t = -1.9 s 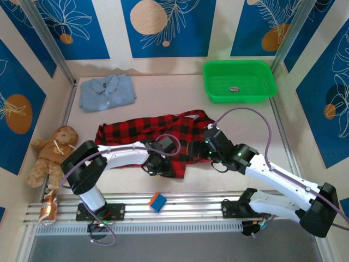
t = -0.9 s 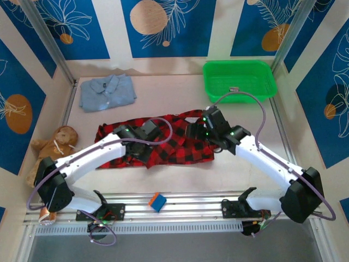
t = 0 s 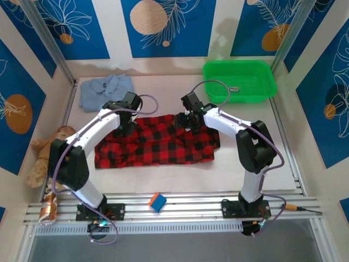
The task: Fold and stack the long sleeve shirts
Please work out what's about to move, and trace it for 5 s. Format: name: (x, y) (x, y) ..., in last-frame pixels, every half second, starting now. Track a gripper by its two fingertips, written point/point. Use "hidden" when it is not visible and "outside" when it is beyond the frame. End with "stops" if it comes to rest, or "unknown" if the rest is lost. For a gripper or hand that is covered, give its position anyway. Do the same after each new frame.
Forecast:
red and black plaid shirt: (158, 141) (158, 141) (158, 141) (158, 141) (158, 142) (158, 142) (154, 140) (144, 135) (146, 134) (146, 134) (150, 131)
robot's left gripper: (123, 128)/(123, 128) (118, 125)/(119, 125) (109, 125)/(109, 125) (106, 129)/(106, 129) (94, 115)/(108, 122) (127, 125)/(139, 128) (116, 140)/(128, 141) (123, 149)/(135, 146) (121, 139)/(138, 135) (112, 150)/(125, 148) (129, 156)/(139, 154)
robot's right gripper: (178, 123)/(188, 124) (176, 125)/(185, 125) (177, 122)/(185, 122) (178, 123)/(186, 124) (181, 126)/(189, 127) (190, 135)/(198, 136) (185, 145)/(192, 148) (173, 104)/(178, 110) (162, 91)/(171, 96) (147, 152)/(153, 154) (161, 135)/(166, 137)

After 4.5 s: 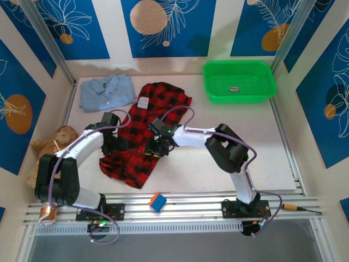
red and black plaid shirt: (146, 134) (150, 131) (154, 127) (159, 123) (159, 123) (159, 123) (159, 124) (159, 123) (159, 121) (160, 116) (160, 111)
robot's left gripper: (113, 151)/(125, 148) (130, 156)/(140, 154) (131, 149)/(146, 143) (129, 163)/(144, 156) (132, 164)/(144, 155) (133, 165)/(145, 156) (133, 165)/(141, 162) (144, 159)/(144, 159) (142, 149)/(143, 149) (141, 135)/(141, 135) (142, 129)/(142, 129)
robot's right gripper: (148, 152)/(154, 154) (161, 135)/(167, 137) (169, 124)/(181, 128) (179, 139)/(194, 144) (173, 151)/(186, 157) (170, 151)/(183, 157) (173, 152)/(181, 157) (174, 153)/(174, 153) (174, 149)/(174, 149) (174, 130)/(174, 130) (175, 122)/(175, 122)

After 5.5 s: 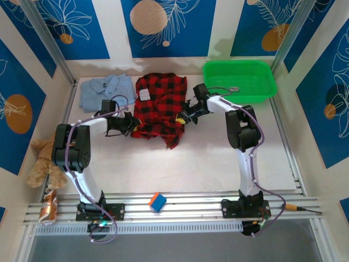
robot's left gripper: (142, 125)/(142, 125) (142, 120)/(142, 120) (139, 121)/(144, 110) (123, 111)/(134, 101) (128, 131)/(134, 128) (141, 112)/(147, 111) (146, 111)/(155, 110) (123, 100)/(138, 96) (126, 130)/(141, 126) (125, 130)/(140, 125) (124, 135)/(139, 131)
robot's right gripper: (177, 121)/(177, 121) (178, 115)/(178, 115) (177, 112)/(183, 118) (189, 121)/(195, 125) (175, 140)/(177, 141) (169, 124)/(171, 125) (166, 102)/(168, 104) (162, 94)/(168, 100) (166, 111)/(175, 113) (166, 122)/(175, 124) (166, 115)/(167, 116)

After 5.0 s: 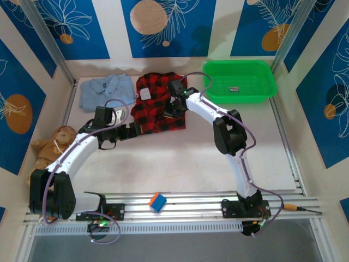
red and black plaid shirt: (160, 103) (160, 103) (160, 103) (160, 103) (160, 103) (164, 109) (177, 129) (177, 132) stops
robot's left gripper: (124, 135)/(139, 131) (125, 143)/(140, 139) (125, 152)/(139, 146) (125, 153)/(140, 145) (133, 134)/(140, 130) (132, 133)/(138, 131) (127, 129)/(139, 128) (128, 128)/(143, 126) (134, 116)/(148, 114) (144, 112)/(158, 114) (155, 117)/(160, 118)
robot's right gripper: (166, 115)/(167, 116) (156, 103)/(158, 104) (151, 101)/(160, 107) (154, 95)/(164, 100) (177, 116)/(181, 117) (174, 130)/(177, 131) (163, 156)/(173, 159) (187, 143)/(198, 147) (179, 142)/(190, 145) (176, 140)/(186, 143) (177, 142)/(184, 144)

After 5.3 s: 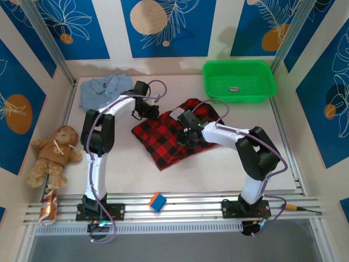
red and black plaid shirt: (177, 132) (178, 132) (179, 132) (178, 132) (178, 132) (179, 133) (179, 134) (182, 141) stops
robot's left gripper: (158, 117)/(158, 117) (158, 110)/(158, 110) (166, 111)/(166, 111) (162, 110)/(170, 113) (131, 85)/(149, 87) (145, 123)/(151, 122) (151, 121)/(157, 120) (145, 111)/(160, 110) (133, 141)/(144, 135) (144, 148)/(150, 142) (150, 148)/(154, 143)
robot's right gripper: (180, 143)/(181, 143) (179, 141)/(180, 141) (187, 152)/(188, 152) (186, 152)/(191, 153) (182, 146)/(195, 149) (171, 142)/(175, 142) (171, 148)/(175, 149) (170, 150)/(178, 153) (179, 120)/(182, 121) (174, 133)/(176, 133) (175, 134)/(177, 134)

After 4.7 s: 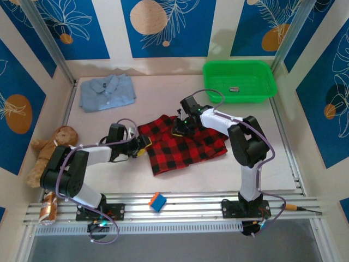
red and black plaid shirt: (182, 141) (182, 141) (161, 142) (141, 142) (142, 142) (150, 141) (155, 142) (157, 145) (159, 148) stops
robot's left gripper: (146, 150)/(152, 143) (152, 146)/(153, 145) (136, 132)/(137, 132) (114, 122)/(115, 122) (123, 121)/(124, 122) (149, 128)/(149, 129) (160, 135)/(160, 136) (162, 142)/(163, 143) (162, 149)/(166, 153) (152, 140)/(169, 147) (145, 158)/(147, 158)
robot's right gripper: (174, 133)/(175, 134) (176, 136)/(177, 136) (158, 140)/(159, 140) (141, 138)/(147, 140) (182, 134)/(190, 138) (192, 141)/(200, 145) (193, 143)/(201, 147) (193, 143)/(200, 147) (192, 142)/(199, 147) (196, 138)/(204, 143) (173, 132)/(176, 133)

